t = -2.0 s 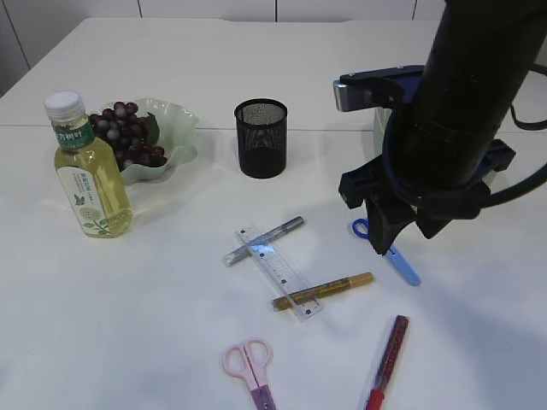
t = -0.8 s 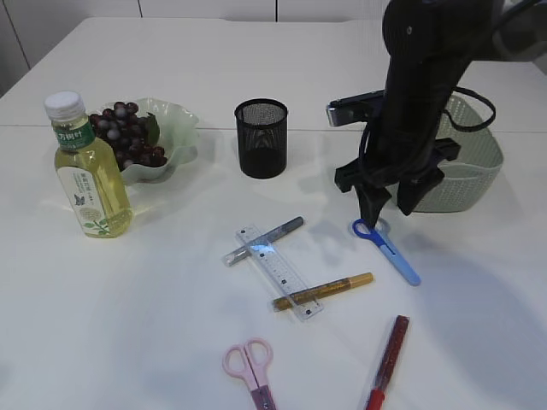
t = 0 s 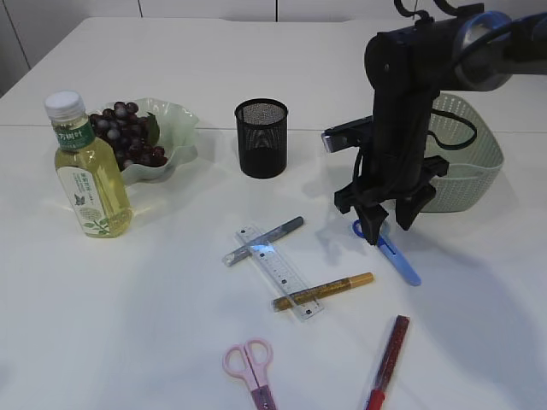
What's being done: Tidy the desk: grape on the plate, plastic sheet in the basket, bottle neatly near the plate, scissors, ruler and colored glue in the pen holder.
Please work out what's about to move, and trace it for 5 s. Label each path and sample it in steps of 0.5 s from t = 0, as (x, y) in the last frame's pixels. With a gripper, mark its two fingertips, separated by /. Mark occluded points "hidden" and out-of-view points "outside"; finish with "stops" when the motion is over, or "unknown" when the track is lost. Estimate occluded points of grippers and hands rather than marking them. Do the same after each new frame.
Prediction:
robot's right gripper: (372, 238)/(401, 225) (377, 239)/(407, 228) (375, 247)/(404, 236) (374, 257)/(403, 246) (374, 259)/(403, 247) (374, 259)/(403, 247) (373, 261)/(401, 250) (373, 261)/(401, 250) (373, 261)/(401, 250) stops

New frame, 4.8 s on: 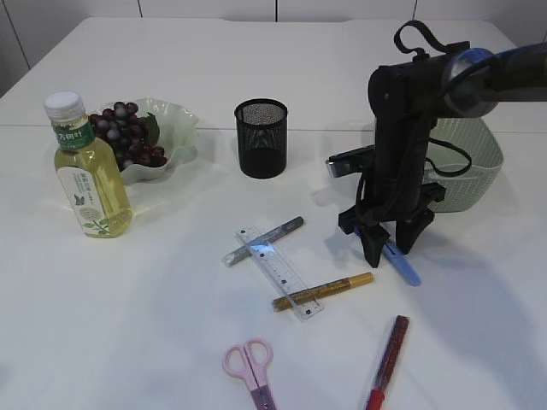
blue scissors: (385, 248) (385, 252) (377, 253) (369, 247) (366, 244) (363, 235) (353, 200) (321, 152) (291, 67) (280, 63) (269, 59)
robot's right gripper: (372, 262)/(400, 251) (379, 259)/(392, 254) (371, 261)/(385, 256) (365, 255)/(378, 251) (363, 251)/(376, 247) (360, 245)/(374, 241) (357, 211)/(372, 208) (317, 157)/(332, 153) (284, 81)/(299, 79) (268, 44)/(283, 41) (257, 46)/(271, 42)

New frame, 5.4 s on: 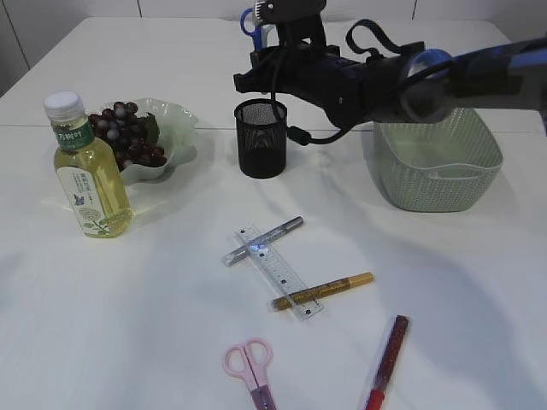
blue scissors: (260, 56) (259, 75) (259, 87) (258, 105) (258, 132) (262, 138) (262, 138) (262, 138) (262, 138) hidden hidden
robot's right gripper: (253, 59)/(267, 55) (253, 82)/(265, 77) (253, 89)/(265, 85) (254, 98)/(267, 93) (253, 112)/(271, 106) (260, 93)/(279, 87) (279, 121)/(301, 116) (285, 130)/(308, 128) (267, 110)/(294, 109) (222, 188)/(254, 183) (259, 283)/(290, 274)

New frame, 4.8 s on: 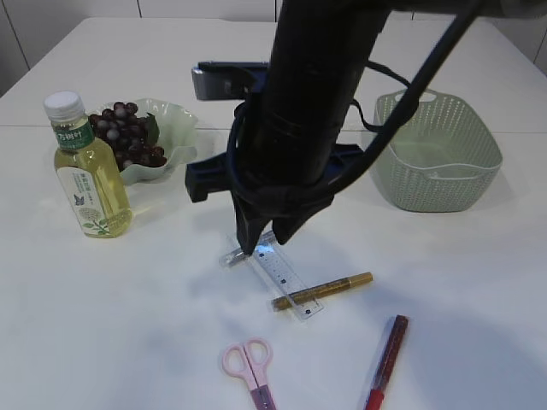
robot's right gripper: (243, 243)/(274, 235) (239, 315)/(271, 303) (255, 319)/(286, 306) (252, 351)/(283, 337) (239, 376)/(270, 363) (240, 395)/(270, 381) (236, 393)/(265, 379) (246, 395)/(275, 379) (242, 394)/(275, 377) stops

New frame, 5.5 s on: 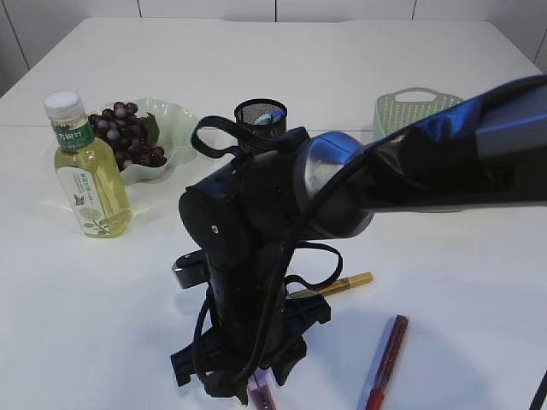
pink scissors: (255, 380) (255, 380) (255, 380) (255, 380) (255, 380) (255, 379) (255, 378) (249, 373) (222, 330) (196, 271) (173, 213)
robot's right gripper: (241, 398)/(275, 381) (240, 401)/(273, 385) (243, 408)/(275, 392) outside/(277, 395) (249, 408)/(272, 397) (251, 408)/(270, 398) (256, 407)/(274, 395) (258, 407)/(276, 394) (216, 346)/(233, 333) (200, 299)/(216, 286) (167, 230)/(183, 217)

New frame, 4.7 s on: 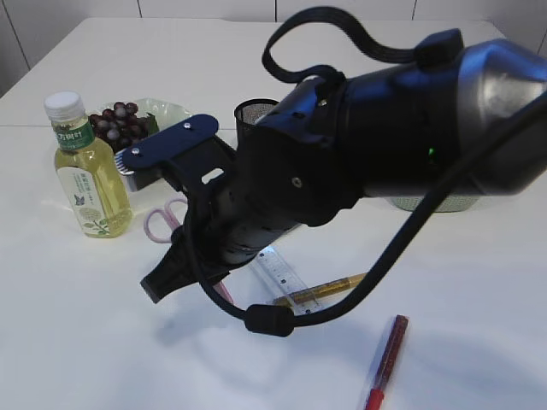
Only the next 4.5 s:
pink scissors: (190, 249) (167, 199) (160, 150) (198, 65) (226, 43) (245, 41) (252, 57) (257, 76) (263, 81) (266, 86)
robot's right gripper: (189, 271)/(205, 258) (155, 218)/(171, 204) (153, 168)/(170, 156) (191, 80)/(207, 70) (233, 21)/(248, 14) (234, 31)/(248, 24) (245, 52)/(257, 46) (243, 74)/(255, 69) (256, 74)/(268, 69) (258, 81)/(269, 76)

